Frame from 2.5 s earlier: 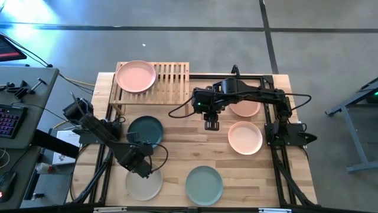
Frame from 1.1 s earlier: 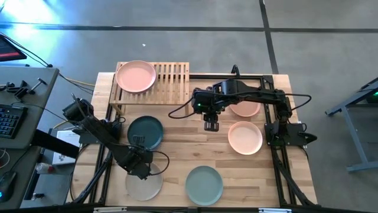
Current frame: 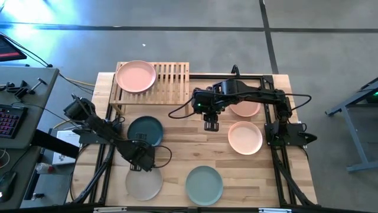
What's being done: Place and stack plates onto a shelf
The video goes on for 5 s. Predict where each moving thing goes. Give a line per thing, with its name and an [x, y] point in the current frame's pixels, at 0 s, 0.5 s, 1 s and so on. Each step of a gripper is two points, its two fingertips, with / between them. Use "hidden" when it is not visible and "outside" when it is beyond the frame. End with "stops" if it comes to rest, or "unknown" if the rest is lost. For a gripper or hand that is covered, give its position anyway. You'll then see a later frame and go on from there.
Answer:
dark teal plate: [145, 133] [146, 138] [145, 138] [142, 135] [144, 124] [146, 107] [142, 90] [134, 70] [128, 57] [131, 60] [132, 64]
robot's left gripper: [143, 150]/[142, 152] [145, 155]/[145, 155] [146, 156]/[146, 156] [138, 153]/[138, 153] [145, 145]/[145, 145] [151, 126]/[151, 126] [146, 113]/[146, 113] [138, 90]/[138, 90] [134, 75]/[134, 75] [136, 78]/[136, 78] [137, 80]/[137, 80]
robot's right gripper: [205, 118]/[206, 112] [205, 118]/[206, 112] [205, 118]/[206, 112] [205, 118]/[206, 112] [206, 118]/[206, 112] [206, 116]/[206, 110] [206, 112]/[206, 106] [205, 108]/[206, 102] [202, 106]/[204, 101] stops

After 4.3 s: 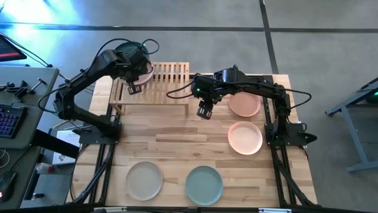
dark teal plate: [131, 58] [131, 62] [132, 67] [132, 71] [132, 75] [133, 77] stops
robot's left gripper: [135, 76]/[135, 76] [138, 80]/[138, 80] [136, 81]/[136, 81] [136, 86]/[136, 86] [137, 89]/[137, 89] [138, 90]/[139, 90] [139, 90]/[140, 93] [140, 87]/[141, 90] [142, 90]/[143, 93] [134, 75]/[135, 78] [130, 74]/[132, 76]

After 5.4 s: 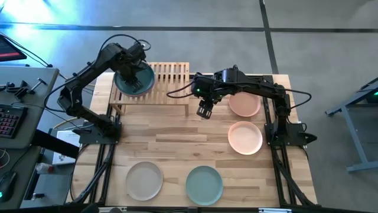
salmon pink plate: [245, 102] [245, 102] [245, 102] [245, 102] [245, 102] [245, 102] [245, 102] [245, 102] [246, 102] [244, 100] [237, 90]
robot's left gripper: [129, 81]/[131, 83] [128, 83]/[130, 85] [129, 84]/[131, 86] [136, 89]/[138, 91] [155, 103]/[155, 105] [158, 112]/[159, 115] stops
robot's right gripper: [202, 106]/[204, 100] [202, 106]/[204, 100] [202, 106]/[204, 100] [206, 108]/[208, 103] [216, 115]/[218, 110] [230, 113]/[233, 109] [232, 114]/[235, 110] [233, 114]/[235, 111] [236, 113]/[236, 113] [235, 110]/[235, 110] [232, 102]/[232, 102]

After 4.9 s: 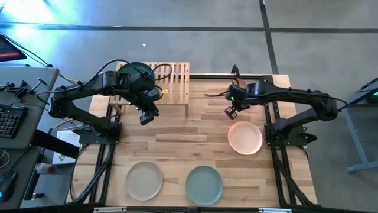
salmon pink plate: [241, 94] [222, 74] [203, 54] [190, 65] [179, 83] [176, 87] [174, 87] [174, 86] [173, 82] stops
robot's right gripper: [234, 105]/[234, 105] [219, 86]/[219, 86] [209, 69]/[209, 69] [201, 80]/[201, 80] [195, 93]/[195, 93] [191, 92]/[191, 92] [190, 95]/[190, 95] [190, 94]/[190, 94] [187, 91]/[187, 91] stops

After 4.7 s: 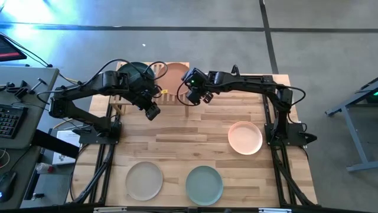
robot's left gripper: [158, 110]/[159, 112] [158, 110]/[159, 112] [158, 110]/[159, 112] [158, 110]/[159, 112] [156, 112]/[157, 114] [149, 126]/[150, 130] [139, 147]/[139, 151] [141, 155]/[140, 159] [141, 158]/[141, 161] [142, 160]/[141, 163] [142, 161]/[142, 164]
robot's right gripper: [190, 89]/[190, 89] [189, 91]/[189, 91] [189, 92]/[187, 91] [188, 91]/[186, 89] [196, 91]/[195, 89] [203, 99]/[202, 97] [204, 119]/[205, 116] [203, 130]/[204, 127] [203, 130]/[203, 127] [201, 131]/[201, 129] [199, 131]/[200, 129]

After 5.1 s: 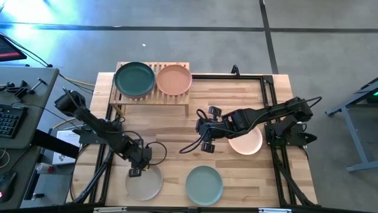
light gray plate: [144, 181] [144, 181] [142, 182] [143, 178] [152, 166] [171, 141] [184, 124] [186, 123] [188, 123] [190, 123] [191, 120]
robot's left gripper: [143, 161]/[143, 164] [143, 161]/[142, 164] [140, 165]/[140, 165] [141, 157]/[141, 157] [150, 147]/[150, 147] [159, 126]/[159, 126] [170, 111]/[170, 111] [176, 107]/[176, 107] stops
robot's right gripper: [199, 131]/[200, 129] [200, 131]/[200, 129] [200, 132]/[200, 130] [199, 131]/[200, 129] [201, 128]/[202, 123] [201, 121]/[204, 116] [199, 115]/[203, 111] [200, 112]/[203, 108] [202, 111]/[202, 110] [202, 111]/[202, 111] [207, 113]/[207, 113]

